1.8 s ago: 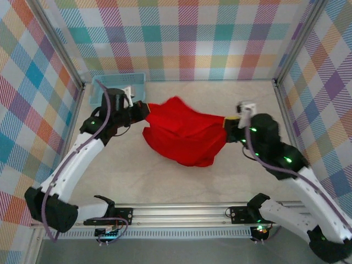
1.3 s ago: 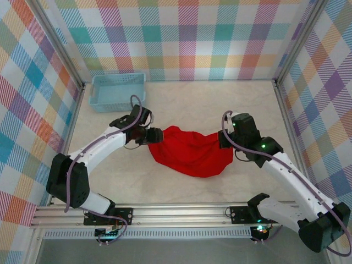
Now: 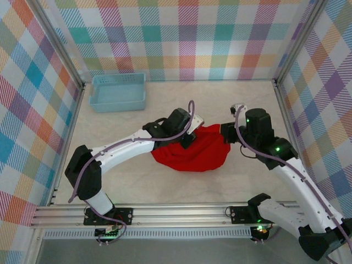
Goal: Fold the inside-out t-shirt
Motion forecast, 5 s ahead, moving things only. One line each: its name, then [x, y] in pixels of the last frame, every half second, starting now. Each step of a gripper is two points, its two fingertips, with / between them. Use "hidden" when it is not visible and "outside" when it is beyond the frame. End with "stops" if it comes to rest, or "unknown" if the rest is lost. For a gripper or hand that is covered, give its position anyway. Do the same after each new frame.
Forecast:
red t-shirt: [191, 149] [201, 130] [197, 135] [193, 139] [192, 136] [193, 128] [193, 127] [188, 151] [191, 151] stops
robot's left gripper: [193, 135]/[193, 135] [190, 106]/[191, 107] [173, 114]/[174, 115] [172, 113]/[173, 114] [171, 115]/[172, 115] [163, 114]/[163, 114] [149, 88]/[150, 88] [159, 151]/[160, 151] [164, 154]/[164, 154] [164, 161]/[164, 161] [163, 162]/[163, 162]
robot's right gripper: [222, 125]/[222, 125] [219, 87]/[220, 87] [200, 116]/[209, 116] [188, 146]/[195, 145] [183, 152]/[190, 151] [190, 146]/[190, 146] [227, 106]/[227, 106] [219, 163]/[221, 164] [200, 154]/[206, 154] [195, 158]/[204, 157] [197, 151]/[197, 151]

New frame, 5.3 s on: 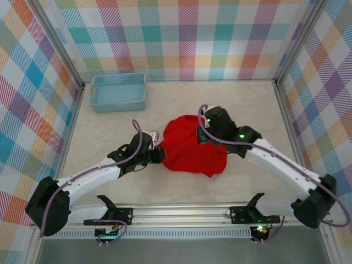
robot's left gripper: [164, 153]/[165, 153] [166, 146]/[166, 146] [158, 154]/[165, 153] [173, 163]/[185, 166] [186, 166]/[200, 169] [188, 168]/[191, 169] [192, 170]/[193, 171] [194, 170]/[194, 170] [194, 171]/[194, 171] [188, 160]/[188, 160] [182, 156]/[184, 157]
robot's right gripper: [199, 129]/[200, 129] [202, 156]/[204, 155] [200, 160]/[210, 157] [204, 161]/[204, 161] [200, 152]/[201, 152] [213, 143]/[213, 143] [211, 150]/[218, 149] [204, 166]/[209, 165] [202, 164]/[207, 163] [212, 155]/[212, 155] [217, 156]/[218, 156]

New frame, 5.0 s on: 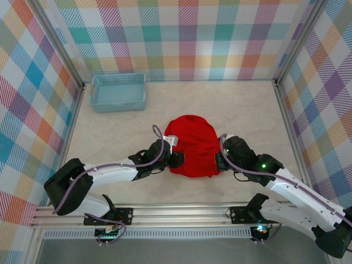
robot's left gripper: [182, 157]/[184, 157] [193, 154]/[204, 159] [200, 159]/[206, 162] [193, 155]/[193, 155] [203, 159]/[203, 159] [203, 163]/[203, 163] [198, 162]/[200, 163] [194, 162]/[197, 163] [195, 166]/[197, 167] stops
robot's right gripper: [217, 156]/[218, 156] [218, 168]/[224, 167] [218, 165]/[219, 166] [222, 174]/[223, 174] [215, 166]/[221, 166] [208, 165]/[214, 165] [217, 157]/[217, 157] [208, 169]/[211, 169] [203, 171]/[209, 171] [205, 169]/[209, 169] [206, 168]/[211, 168]

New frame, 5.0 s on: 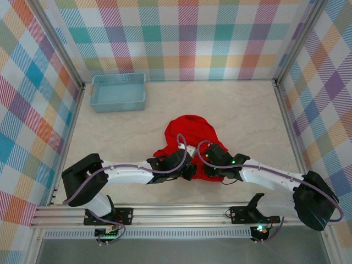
red t-shirt: [192, 150] [192, 150] [192, 150] [195, 149] [195, 148] [187, 148] [187, 148] [187, 142] [188, 131] [186, 134] [188, 142]
robot's left gripper: [194, 167]/[196, 168] [193, 167]/[195, 168] [192, 154]/[194, 154] [176, 154]/[178, 154] [166, 150]/[167, 150] [157, 152]/[160, 151] [164, 158]/[174, 158] [176, 159]/[176, 159] [161, 116]/[161, 116] [132, 103]/[132, 103] [189, 138]/[199, 142]
robot's right gripper: [207, 168]/[211, 168] [209, 167]/[210, 167] [214, 164]/[214, 164] [236, 156]/[237, 156] [252, 158]/[253, 158] [231, 170]/[244, 173] [224, 166]/[235, 170] [226, 171]/[229, 172] [237, 129]/[237, 129] [231, 111]/[231, 111] [251, 121]/[259, 126]

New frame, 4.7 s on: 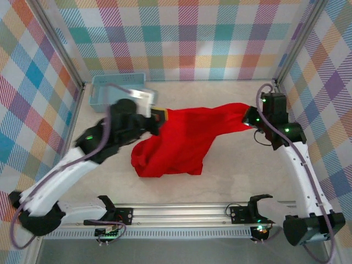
red t-shirt: [185, 139] [189, 144] [193, 149] [196, 154] [197, 152] stops
robot's left gripper: [166, 112]/[166, 112] [165, 139]/[177, 140] [137, 158]/[150, 156] [147, 154]/[150, 153] [154, 137]/[154, 137] [165, 147]/[172, 148] [175, 155]/[181, 155] [163, 144]/[169, 144] [176, 149]/[181, 150] [165, 142]/[171, 142] [167, 143]/[167, 143]
robot's right gripper: [248, 113]/[249, 114] [231, 124]/[243, 127] [182, 164]/[192, 161] [186, 162]/[187, 162] [214, 150]/[214, 150] [206, 152]/[207, 152] [208, 149]/[209, 149] [206, 154]/[206, 153] [201, 154]/[201, 154] [201, 155]/[201, 155] [204, 155]/[204, 155]

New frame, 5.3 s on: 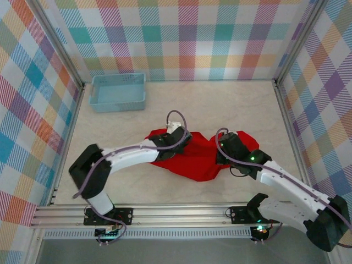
robot's left gripper: [174, 141]/[174, 141] [173, 158]/[173, 158] [163, 155]/[163, 155] [158, 158]/[166, 159] [161, 163]/[167, 164] [164, 164]/[168, 164] [166, 162]/[167, 162] [164, 163]/[169, 164] [166, 166]/[168, 166] [167, 162]/[167, 163] [152, 155]/[153, 155]
robot's right gripper: [220, 153]/[220, 153] [226, 154]/[227, 154] [232, 149]/[232, 149] [217, 147]/[218, 147] [218, 146]/[219, 146] [219, 147]/[219, 147] [220, 148]/[220, 148] [220, 148]/[220, 148] [220, 148]/[220, 148] [221, 149]/[221, 149] [237, 151]/[238, 151]

